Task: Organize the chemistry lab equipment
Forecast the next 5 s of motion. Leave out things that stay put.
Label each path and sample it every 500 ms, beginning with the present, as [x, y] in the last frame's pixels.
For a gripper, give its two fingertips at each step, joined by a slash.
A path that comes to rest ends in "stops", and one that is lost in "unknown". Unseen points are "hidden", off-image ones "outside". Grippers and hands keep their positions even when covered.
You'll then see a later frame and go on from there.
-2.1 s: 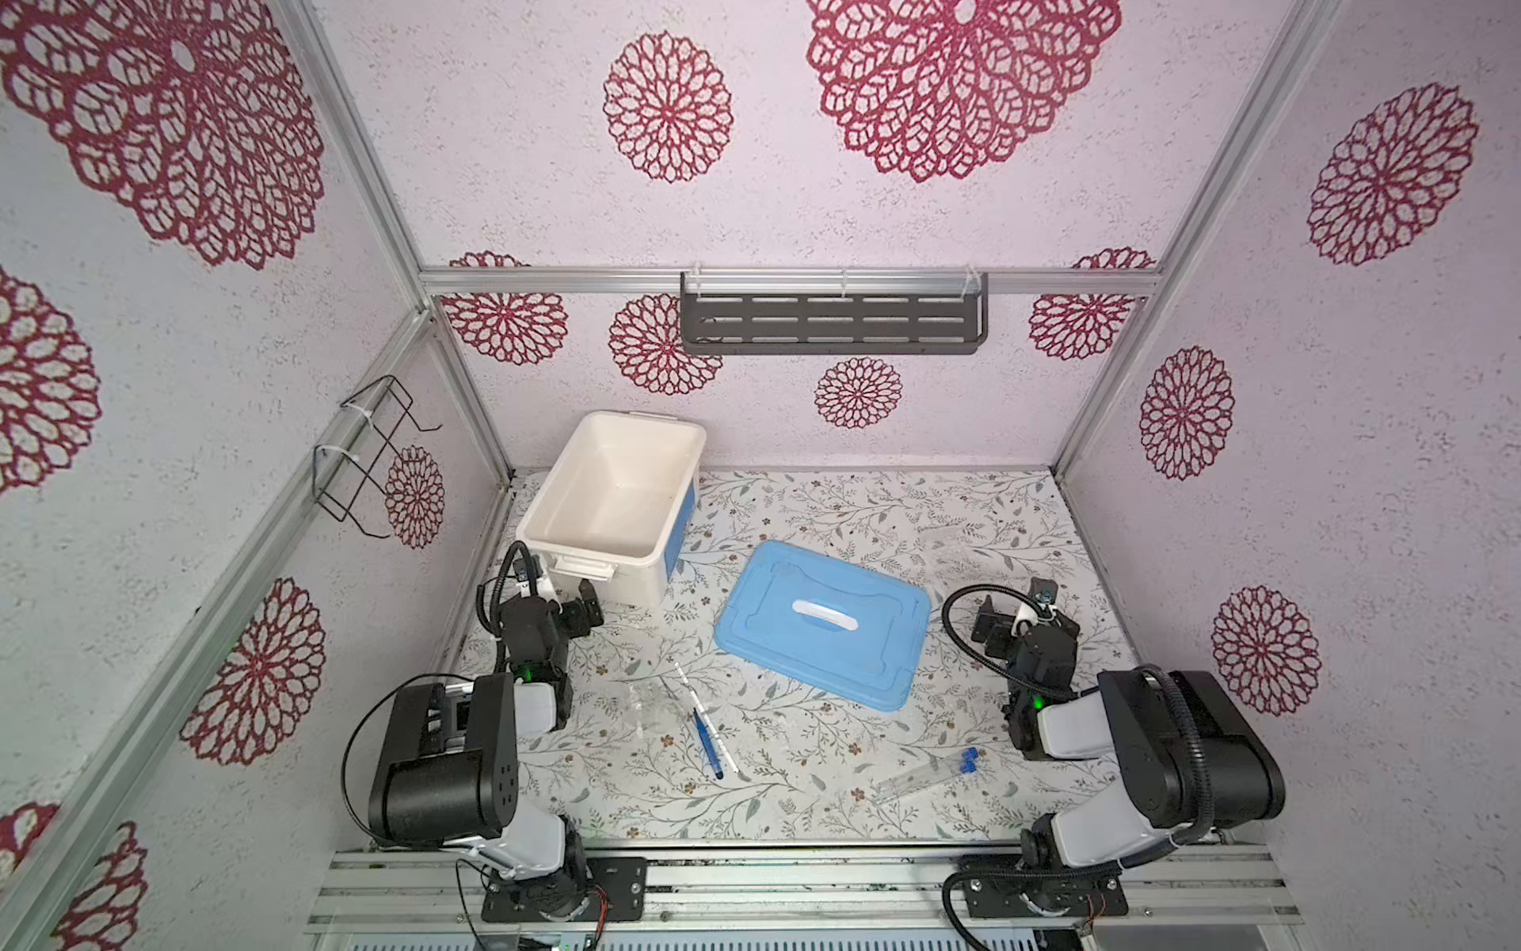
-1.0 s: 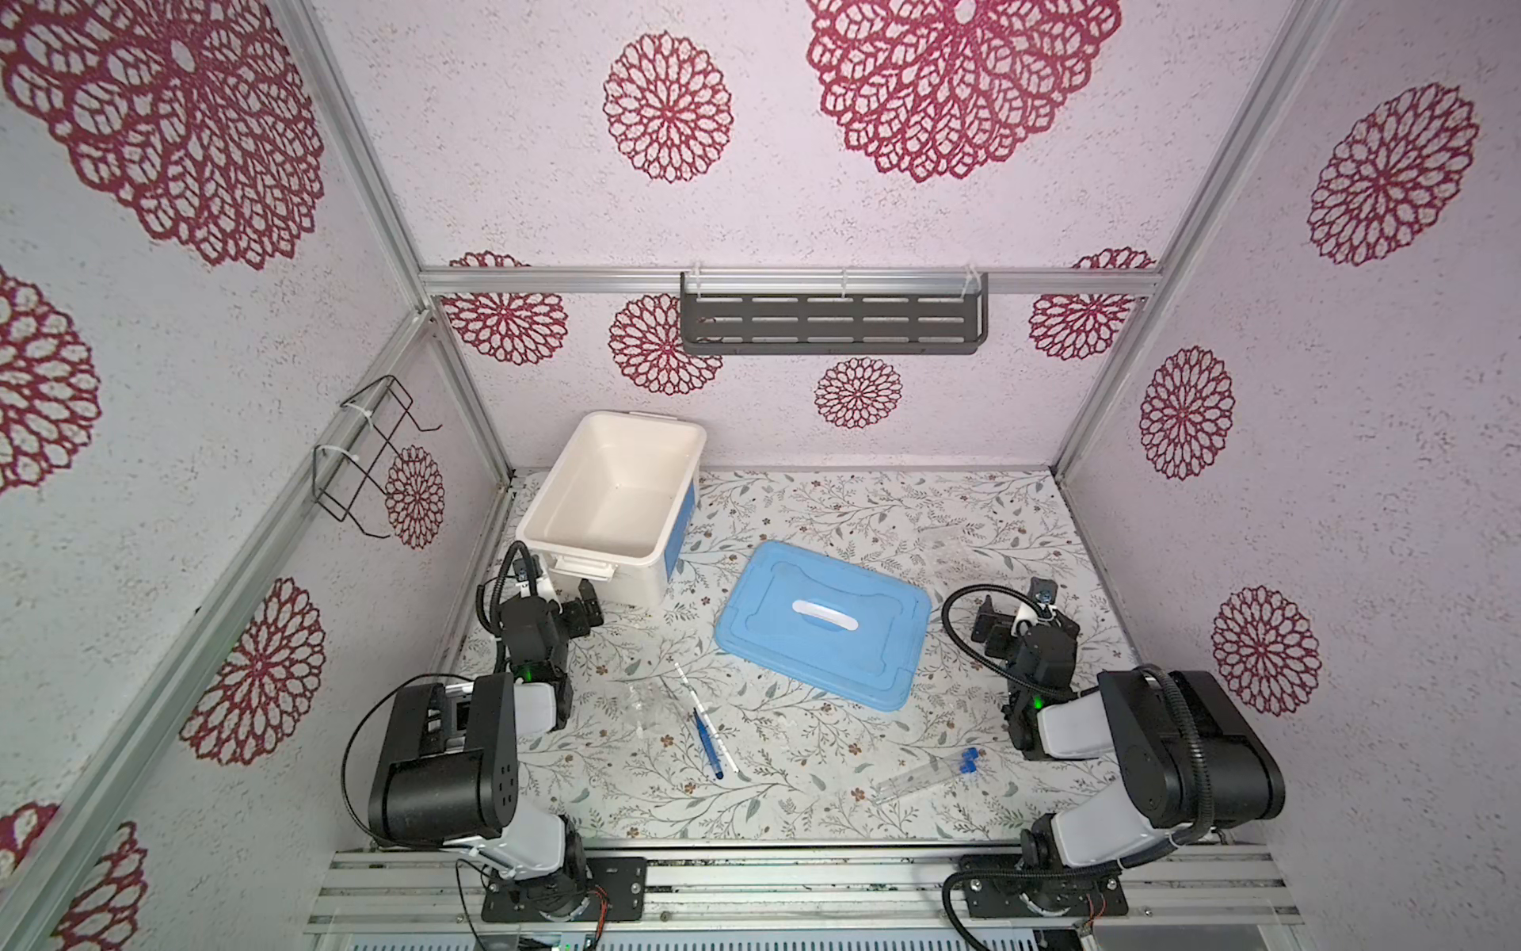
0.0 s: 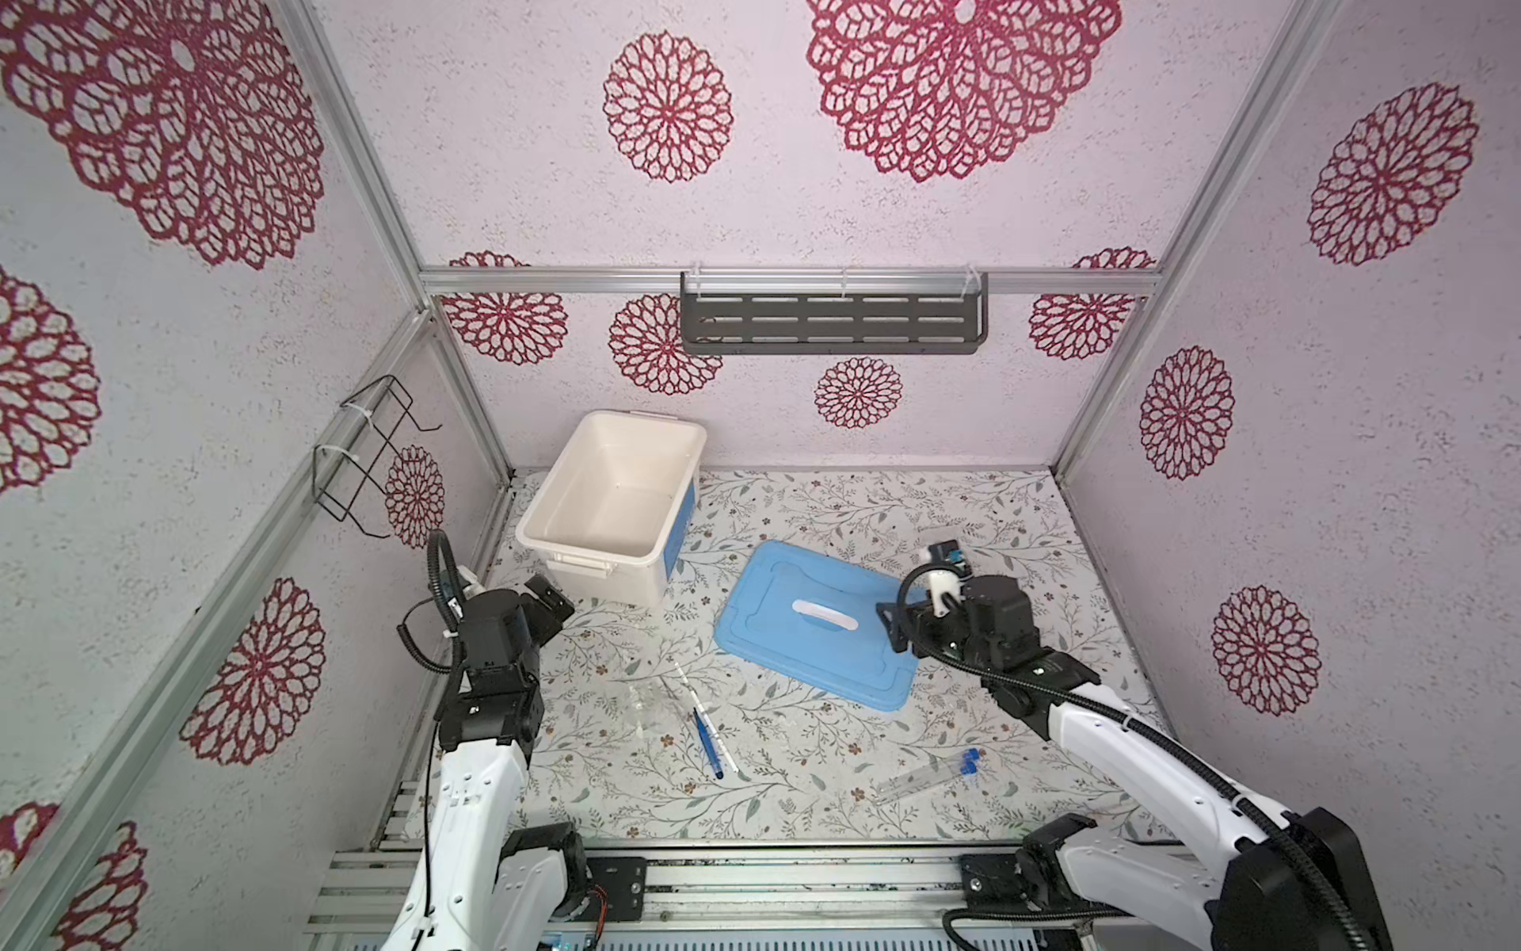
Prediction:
white plastic bin: [613, 506] [613, 506] [613, 506] [613, 506] [613, 506] [614, 506] [616, 506] [619, 509] [658, 531] [700, 546] [737, 556]
blue plastic lid: [822, 623] [822, 623] [822, 623] [822, 623] [822, 623] [822, 623] [822, 623] [822, 623] [843, 629] [868, 634] [898, 637]
clear glass beaker: [611, 706] [611, 706] [611, 706] [611, 706] [611, 706] hidden hidden hidden hidden hidden [701, 528]
robot's left gripper: [493, 622]/[544, 578] [574, 692]/[630, 659] [590, 721]/[628, 699] [600, 719]/[618, 708] [600, 715]/[605, 711] [561, 652]/[566, 648] [522, 599]/[528, 595] [525, 559]/[530, 556] [574, 540]/[579, 537] [607, 534]/[613, 532] [681, 532]/[686, 531]
robot's right gripper: [879, 608]/[926, 595] [806, 651]/[846, 620] [811, 658]/[853, 629] [808, 658]/[844, 632] [770, 627]/[804, 608] [682, 543]/[716, 551] [648, 539]/[672, 546] [686, 544]/[695, 546] [724, 557]/[733, 558] [780, 581]/[789, 582] [812, 585]/[837, 591]

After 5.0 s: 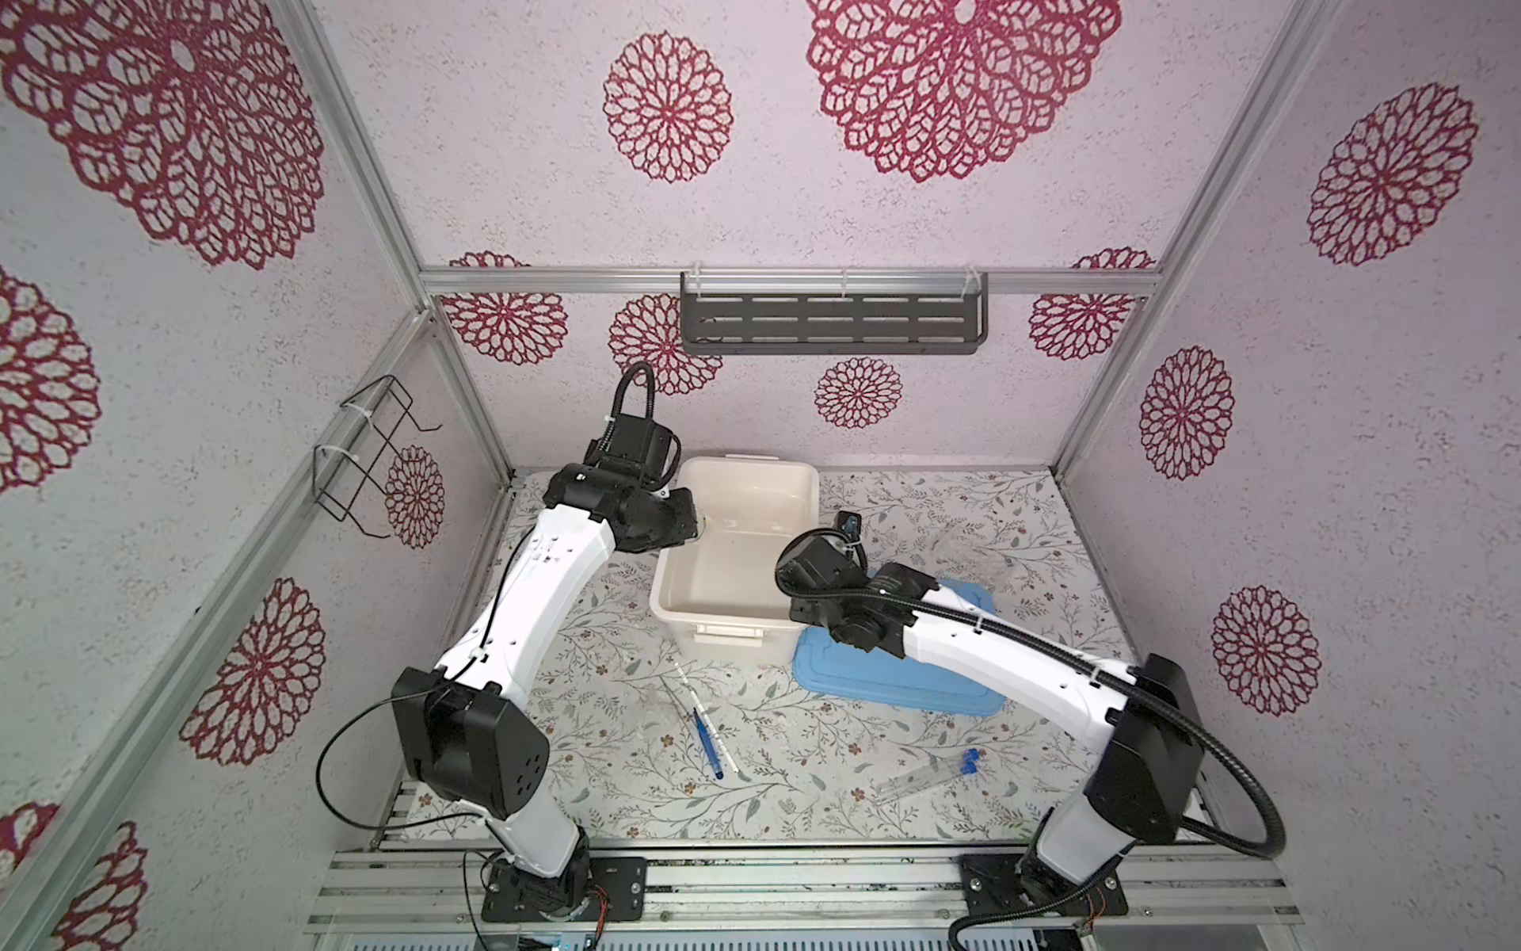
clear glass beaker: [699, 525] [737, 571] hidden hidden hidden [760, 587] stops
robot's left gripper: [679, 530]/[684, 529] [721, 569]/[727, 569] [758, 604]/[763, 605] [762, 625]/[767, 626] [750, 619]/[772, 624] [708, 545]/[737, 544] [605, 595]/[634, 582] [574, 658]/[597, 631] [575, 664]/[595, 635] [577, 664]/[599, 631] [621, 655]/[640, 618]
robot's right gripper: [809, 588]/[832, 592] [902, 558]/[935, 572] [935, 560]/[972, 575] [932, 564]/[968, 579] [923, 566]/[959, 579] [834, 581]/[867, 576] [712, 670]/[737, 634] [670, 742]/[677, 698] [657, 725]/[662, 689] [668, 723]/[669, 719] [688, 680]/[689, 677]

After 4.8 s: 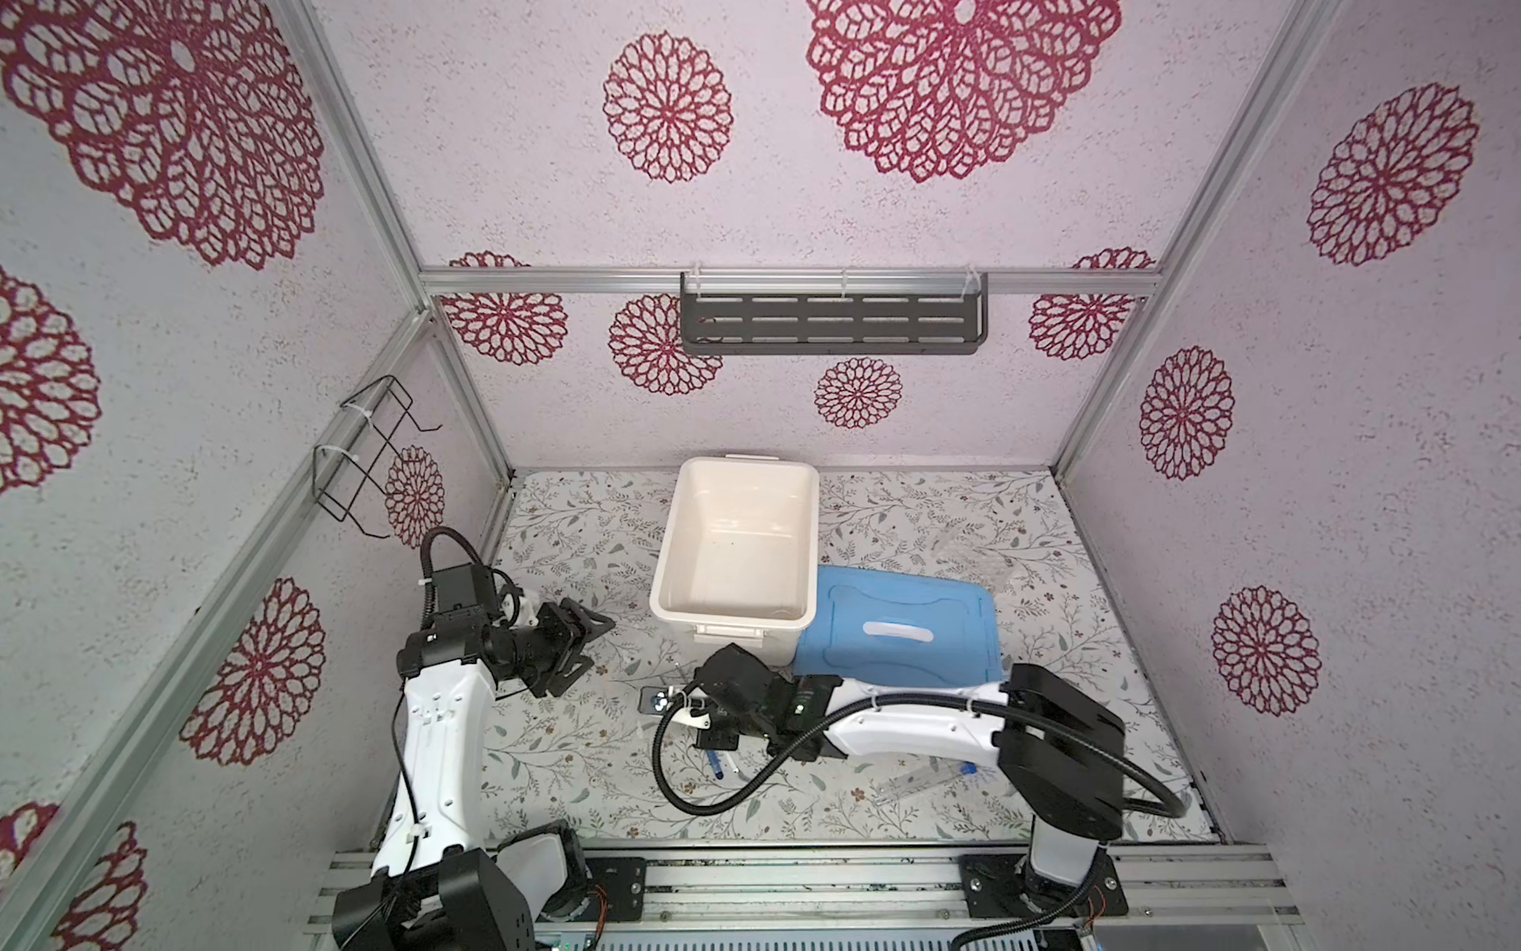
clear glass flask: hidden [699, 637] [700, 633] [701, 630] [701, 628] [707, 600] [738, 558] hidden hidden hidden hidden
robot's left gripper: [593, 660]/[613, 622] [674, 638]/[685, 607] [690, 622]/[693, 615] [694, 621]/[700, 608] [695, 622]/[698, 616] [688, 583]/[692, 579] [734, 515]/[739, 516] [762, 547]/[768, 549] [776, 533]/[781, 535] stops
robot's right gripper: [677, 704]/[678, 701] [713, 651]/[714, 648] [710, 649]/[711, 646] [713, 643]/[715, 641] [714, 642]/[716, 639] [727, 658]/[744, 630] [826, 615]/[885, 569] [876, 604]/[940, 585] [887, 604]/[954, 592] [886, 615]/[951, 605] [873, 614]/[938, 603]

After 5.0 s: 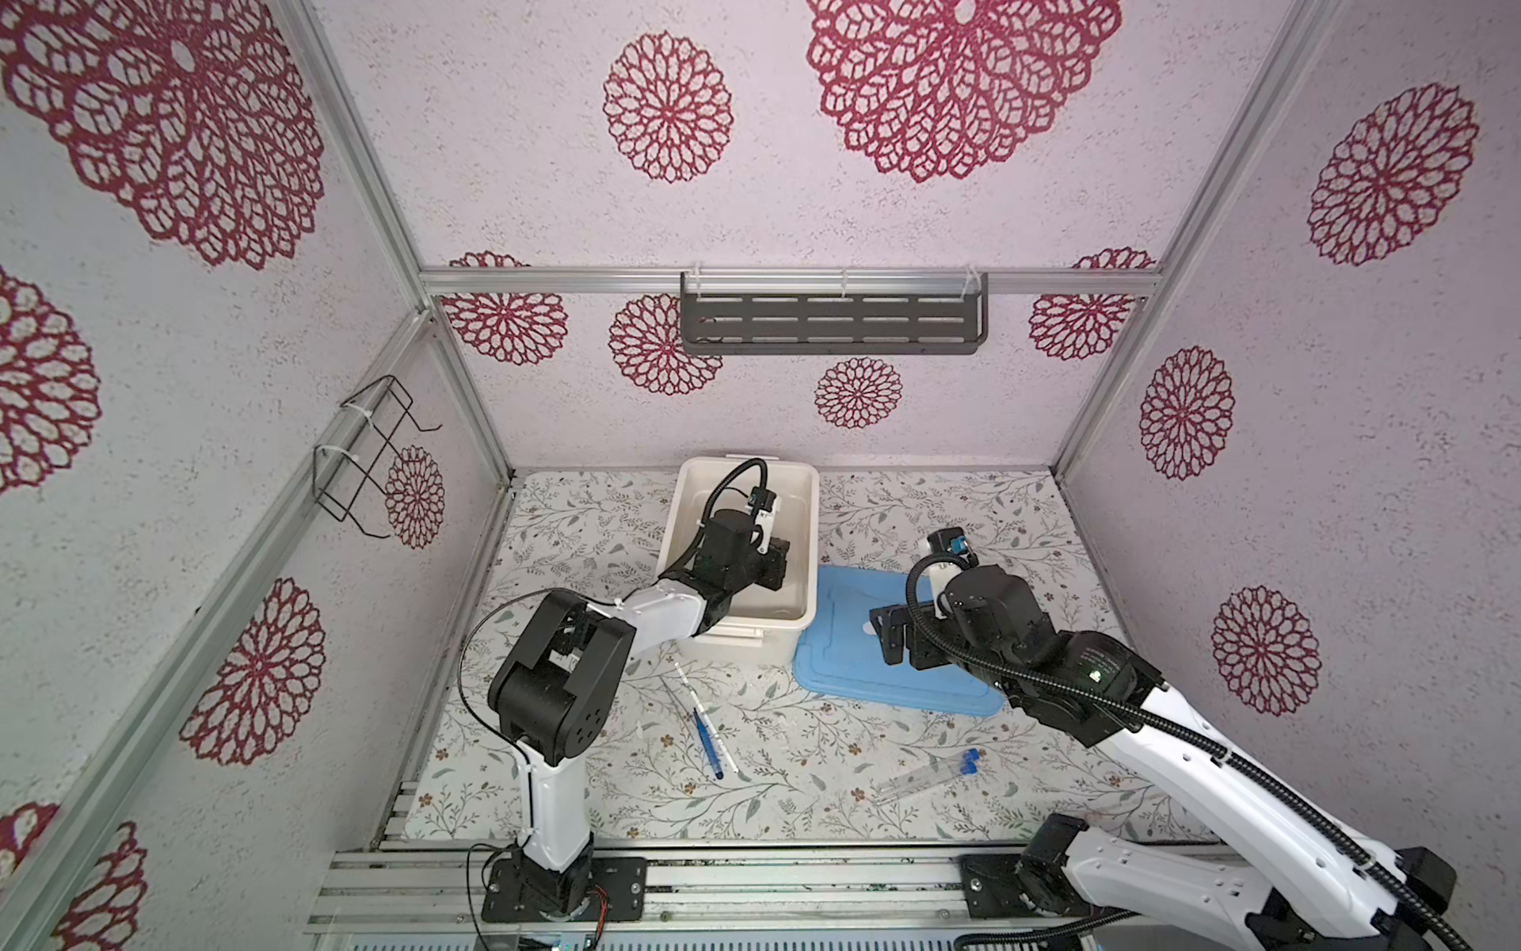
white plastic pipette: [706, 718] [706, 718] [706, 718] [706, 718] [706, 718] [706, 718] [706, 718] [706, 718] [706, 718] [737, 700] [739, 699]
robot's left gripper: [778, 541]/[787, 544] [778, 539]/[793, 544] [763, 475]/[781, 480] [644, 507]/[663, 502] [544, 611]/[576, 581] [531, 634]/[567, 599] [535, 634]/[570, 600] [541, 635]/[576, 601] stops
robot's right gripper: [873, 614]/[937, 603] [873, 613]/[938, 602] [838, 624]/[894, 593] [740, 707]/[769, 657] [690, 723]/[712, 690] [687, 734]/[703, 709] [690, 732]/[703, 713] [688, 726]/[697, 714] [687, 734]/[701, 715] [703, 751]/[719, 730] [714, 749]/[725, 735]

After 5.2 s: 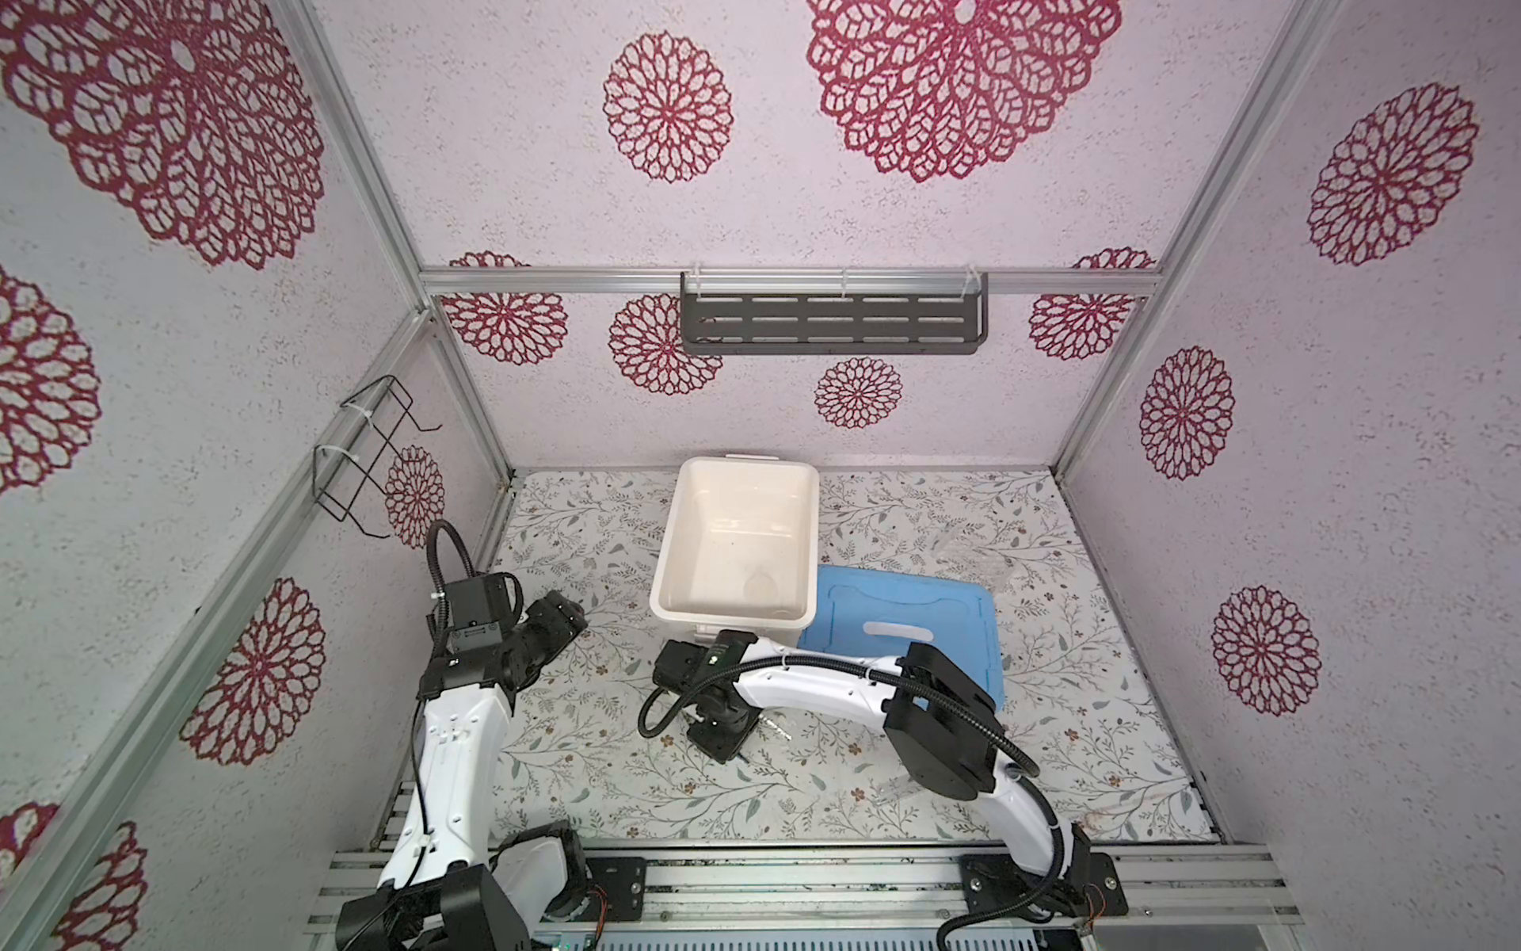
robot's left gripper: [547, 644]/[580, 609] [547, 642]/[580, 607] [549, 642]/[582, 606] [566, 666]/[596, 629] [580, 678]/[609, 640] [596, 681]/[625, 645] [612, 688]/[643, 653] [641, 715]/[671, 694] [652, 702]/[688, 690] [657, 696]/[688, 687] [623, 661]/[663, 641]
robot's right gripper: [722, 748]/[731, 737] [731, 741]/[737, 733] [712, 684]/[717, 677] [730, 557]/[736, 555] [720, 575]/[724, 575] [712, 586]/[718, 587] [703, 577]/[726, 581] [724, 495]/[752, 499] [792, 512]/[826, 509] [809, 507]/[844, 504] [747, 550]/[777, 532]

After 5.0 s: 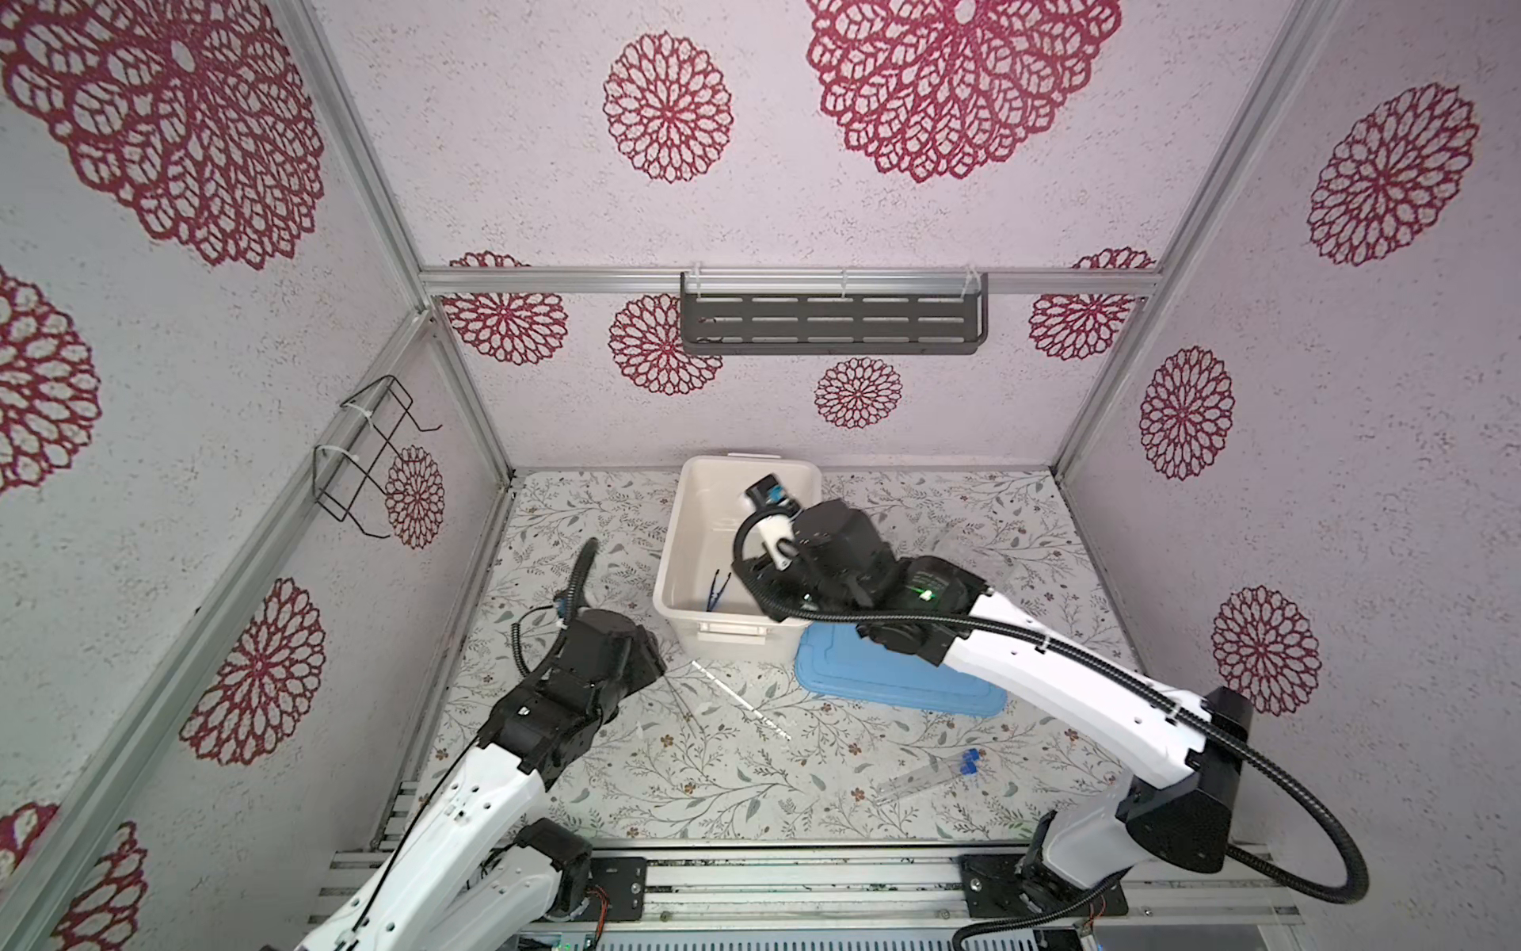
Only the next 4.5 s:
thin metal spatula: [680, 701] hidden hidden hidden hidden hidden [749, 578] [752, 582] [759, 590] [759, 594]
robot's left gripper: [615, 661]/[654, 639] [541, 668]/[579, 629] [525, 671]/[557, 629] [529, 672]/[560, 631] [529, 672]/[559, 630] [531, 670]/[561, 630] [584, 624]/[606, 592] [657, 608]/[682, 585] [689, 607]/[713, 587] [645, 604]/[673, 583]
robot's right gripper: [734, 567]/[763, 547] [653, 736]/[670, 703] [670, 725]/[689, 699] [681, 718]/[691, 705] [683, 718]/[686, 714] [659, 640]/[661, 638] [742, 535]/[744, 534] [743, 557]/[744, 557] [752, 561]/[753, 561] [754, 571]/[757, 571]

